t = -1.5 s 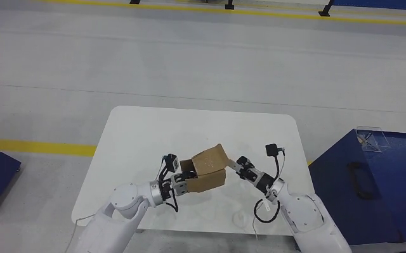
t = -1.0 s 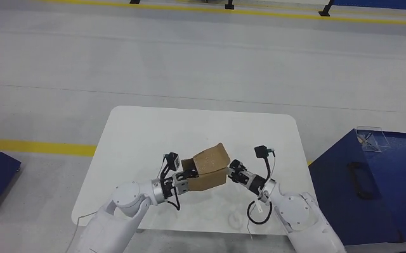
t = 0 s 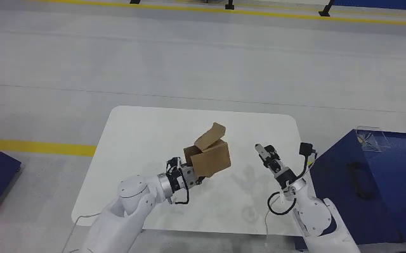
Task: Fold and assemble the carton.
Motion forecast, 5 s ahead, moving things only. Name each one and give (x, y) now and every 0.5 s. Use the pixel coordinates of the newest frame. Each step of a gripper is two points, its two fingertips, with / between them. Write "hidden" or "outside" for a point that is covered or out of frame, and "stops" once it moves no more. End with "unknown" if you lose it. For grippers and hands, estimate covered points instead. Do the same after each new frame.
brown cardboard carton: (208, 154) (204, 166) (201, 178) (199, 185) stops
robot's left gripper: (215, 163)/(215, 163) (220, 173)/(220, 172) (202, 196)/(202, 195) (220, 194)/(198, 177) (214, 202)/(190, 167) (214, 200)/(188, 167) (160, 219)/(171, 183) (170, 213)/(187, 181) (178, 213)/(198, 183) (184, 216)/(203, 186) (187, 204)/(193, 170)
robot's right gripper: (256, 146)/(263, 149) (275, 141)/(281, 148) (267, 145)/(275, 152) (267, 145)/(275, 152) (267, 145)/(275, 152) (259, 146)/(270, 152) (214, 168)/(244, 164) (204, 178)/(234, 172) (201, 179)/(231, 174) (212, 171)/(243, 168) (221, 191)/(250, 183)

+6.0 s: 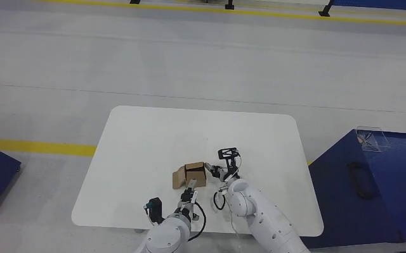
brown cardboard carton: (192, 175) (191, 175) (191, 175) (190, 176) (190, 176) (189, 175) (188, 174) (195, 172) (202, 171) (210, 171) (213, 171)
robot's left gripper: (192, 213)/(194, 178) (190, 198)/(182, 168) (188, 191)/(180, 167) (183, 190)/(170, 172) (179, 187)/(166, 170) (177, 185)/(162, 169) (168, 176)/(152, 166) (181, 169)/(170, 154) (191, 172)/(180, 152) (198, 179)/(188, 160) (202, 183)/(203, 166)
robot's right gripper: (204, 164)/(232, 161) (207, 161)/(235, 159) (206, 155)/(235, 155) (192, 162)/(223, 155) (191, 164)/(222, 157) (190, 166)/(221, 159) (189, 165)/(221, 158) (199, 159)/(231, 155) (216, 157)/(246, 158) (219, 154)/(248, 157) (234, 147)/(261, 155)

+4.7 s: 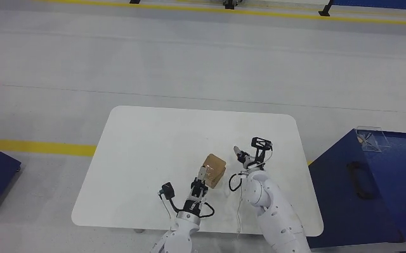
robot's left gripper: (202, 183)/(203, 166) (198, 183)/(202, 161) (200, 184)/(207, 162) (200, 179)/(205, 162) (200, 177)/(205, 163) (200, 178)/(205, 164) (200, 177)/(204, 166) (199, 176)/(204, 164) (195, 169)/(203, 153) (185, 163)/(204, 154) (192, 163)/(221, 184)
robot's right gripper: (233, 147)/(261, 156) (229, 147)/(253, 155) (218, 152)/(244, 154) (212, 156)/(239, 157) (213, 156)/(240, 157) (213, 156)/(240, 157) (213, 156)/(239, 157) (211, 160)/(238, 158) (216, 152)/(241, 155) (220, 149)/(247, 154) (232, 144)/(256, 154)

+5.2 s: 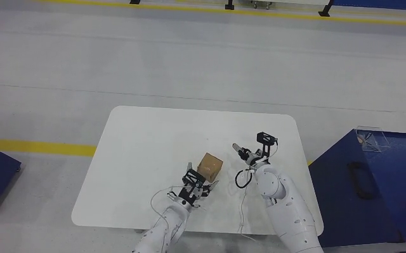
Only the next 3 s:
brown cardboard carton: (210, 168) (212, 168) (213, 165) (211, 171) (210, 176) (208, 182) (210, 182)
robot's left gripper: (191, 163)/(219, 183) (202, 165)/(217, 175) (202, 166)/(215, 166) (195, 189)/(209, 177) (185, 167)/(217, 174) (212, 179)/(212, 179) (212, 176)/(213, 176)

